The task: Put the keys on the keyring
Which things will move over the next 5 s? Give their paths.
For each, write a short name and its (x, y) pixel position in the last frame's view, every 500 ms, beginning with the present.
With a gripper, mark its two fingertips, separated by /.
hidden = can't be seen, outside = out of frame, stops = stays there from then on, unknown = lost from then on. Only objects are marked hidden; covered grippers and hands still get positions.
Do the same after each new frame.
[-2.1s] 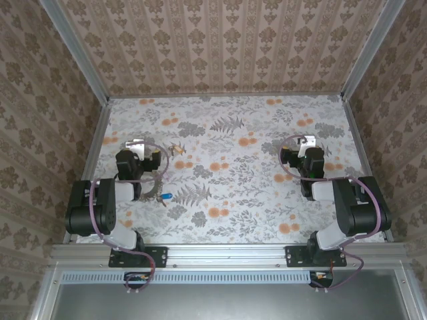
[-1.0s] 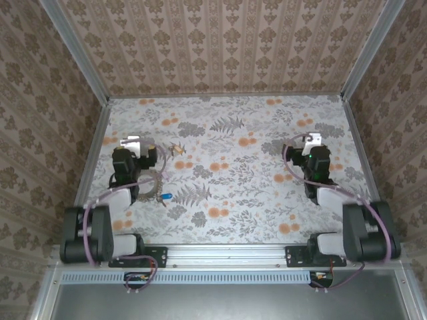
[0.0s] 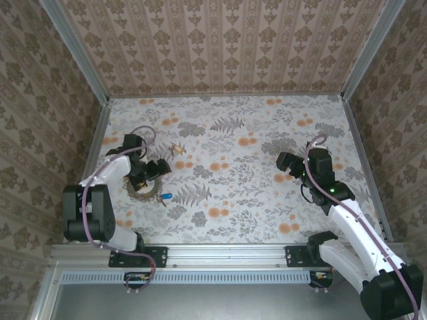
metal ring disc with keyrings: (144, 185) (159, 186) (230, 189) (255, 189) stops
key with blue tag: (165, 197) (174, 203) (234, 209) (253, 212) stops
key with pink tag: (165, 176) hidden hidden (280, 178) (280, 178) (280, 178) hidden hidden hidden hidden hidden
robot's left gripper: (147, 185)/(167, 174) (171, 184)/(192, 180) (239, 193)/(256, 203) (184, 135)/(202, 136) (168, 150)/(187, 143) (193, 152)/(210, 164) (197, 149)/(212, 166) (194, 145)/(210, 162) (190, 143)/(208, 160) stops
robot's right gripper: (283, 157)/(305, 164) (283, 154)/(305, 162) (296, 154)/(317, 167) (283, 155)/(301, 164) (277, 166)/(286, 171) (274, 199)/(279, 205) (272, 198)/(279, 199) (267, 204)/(273, 202) (265, 204)/(271, 202) (270, 198)/(276, 195) (267, 206)/(272, 205)

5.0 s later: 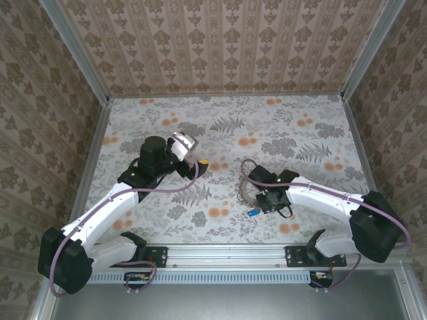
metal ring disc with keyrings: (258, 189) (256, 189) (255, 189) (255, 189) (254, 188) (249, 185) (253, 191) (242, 193) (231, 195) (225, 198) (225, 201)
key with blue tag: (254, 212) (253, 211) (252, 211) (253, 211) (251, 205) (242, 180) hidden hidden hidden hidden hidden
robot's left gripper: (189, 143)/(207, 161) (189, 144)/(206, 162) (189, 144)/(207, 163) (191, 145)/(208, 164) (193, 146)/(209, 166) (202, 149)/(213, 169) (213, 159)/(217, 173) (220, 177)/(222, 187) (220, 176)/(222, 188) (215, 178)/(219, 195) (220, 182)/(221, 193)
robot's right gripper: (267, 206)/(272, 205) (265, 207)/(269, 206) (265, 204)/(269, 202) (266, 200)/(269, 199) (266, 197)/(266, 197) (252, 180)/(252, 180) (241, 181)/(241, 180) (232, 183)/(232, 183) (227, 184)/(227, 183) (226, 187)/(226, 187) (226, 189)/(226, 189)

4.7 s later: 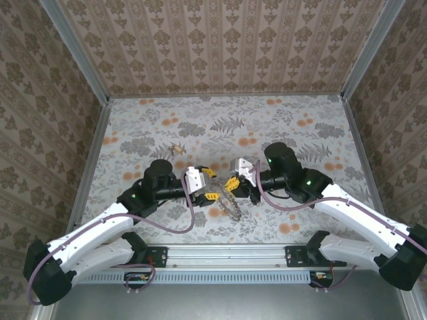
metal ring disc with keyrings: (227, 200) (224, 201) (228, 203) (226, 199) (225, 196) (224, 193) (228, 187) (233, 182) (234, 182) (230, 193) (231, 197)
robot's left gripper: (216, 177)/(219, 194) (223, 185)/(224, 194) (224, 190)/(224, 190) (223, 187)/(223, 187) (224, 181)/(224, 181) (224, 177)/(224, 177) (226, 172)/(226, 172) (229, 168)/(229, 168) (229, 168)/(229, 168) (226, 181)/(226, 181) (229, 185)/(230, 185)
robot's right gripper: (226, 189)/(226, 188) (226, 189)/(226, 189) (226, 190)/(226, 189) (233, 196)/(235, 180) (228, 194)/(233, 183) (231, 185)/(231, 185) (233, 180)/(233, 179) (237, 175)/(238, 174) (236, 176)/(237, 175) (241, 178)/(244, 168) (236, 188)/(236, 177)

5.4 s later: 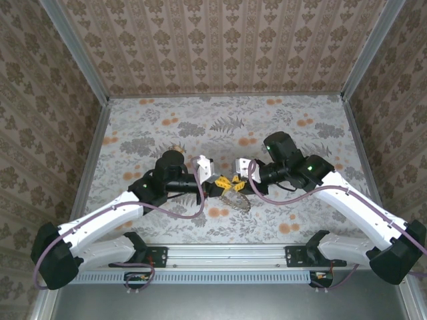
metal ring disc with keyrings: (233, 198) (229, 196) (222, 191) (220, 190) (218, 189) (221, 188) (223, 189) (223, 198) (224, 203) (225, 207) (226, 209)
key with blue tag: (239, 196) hidden hidden hidden hidden hidden (231, 193) (230, 204) (231, 210) (231, 217) (231, 219)
robot's left gripper: (231, 187)/(231, 187) (224, 181)/(226, 194) (213, 185)/(216, 192) (218, 182)/(221, 191) (223, 184)/(227, 199) (227, 183)/(232, 197) (228, 193)/(228, 196) (227, 204)/(227, 207) (230, 212)/(229, 215) (228, 218)/(227, 221) (231, 221)/(229, 224)
robot's right gripper: (234, 188)/(233, 183) (231, 186)/(231, 186) (227, 179)/(227, 179) (225, 180)/(225, 180) (222, 173)/(222, 173) (219, 170)/(219, 170) (220, 176)/(220, 175) (225, 184)/(225, 184) (229, 191)/(229, 191) (226, 198)/(226, 198) (225, 199)/(225, 199)

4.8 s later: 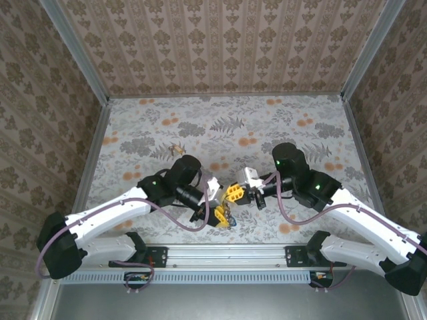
metal ring disc with keyrings: (225, 210) (226, 207) (225, 203) (215, 203) (220, 203) (219, 202) (218, 200) (216, 201) stops
key with blue tag: (232, 221) (231, 217) (230, 213) (217, 211) (225, 206) (222, 207) (220, 207) (215, 207) (213, 206) (223, 205) (219, 207)
robot's left gripper: (230, 220)/(229, 223) (230, 222)/(229, 225) (235, 205)/(228, 226) (215, 197)/(213, 223) (200, 192)/(203, 206) (205, 188)/(207, 199) (203, 175)/(209, 191) (204, 163)/(211, 177) (196, 165)/(203, 179) (209, 182)/(211, 192) (212, 186)/(212, 189)
robot's right gripper: (225, 199)/(225, 198) (223, 200)/(223, 200) (218, 197)/(218, 197) (217, 191)/(217, 191) (216, 188)/(216, 187) stops

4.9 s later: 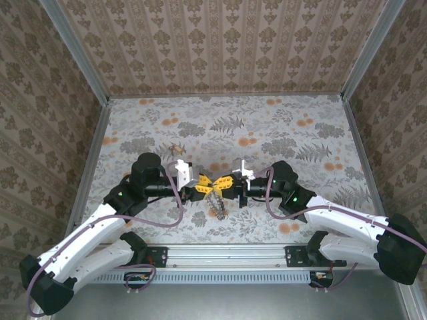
metal ring disc with keyrings: (215, 199) (215, 197) (215, 195) (216, 193) (219, 192) (224, 187) (228, 182) (225, 185) (218, 191) (216, 198) (214, 205)
robot's left gripper: (212, 185)/(212, 189) (212, 190)/(212, 190) (211, 185)/(211, 185) (212, 182)/(212, 182) (213, 180)/(213, 180) (216, 178)/(216, 178) (216, 177)/(216, 177) (216, 176)/(217, 176) (217, 182)/(217, 182) (220, 189)/(220, 189) (222, 192)/(222, 192)
robot's right gripper: (213, 187)/(213, 186) (214, 191)/(215, 187) (222, 199)/(223, 184) (219, 190)/(220, 188) (220, 188)/(221, 187) (226, 182)/(226, 181) (227, 179)/(228, 178) (229, 178)/(230, 176) (233, 188)/(237, 175) (228, 188)/(228, 180) (227, 193)/(226, 184)

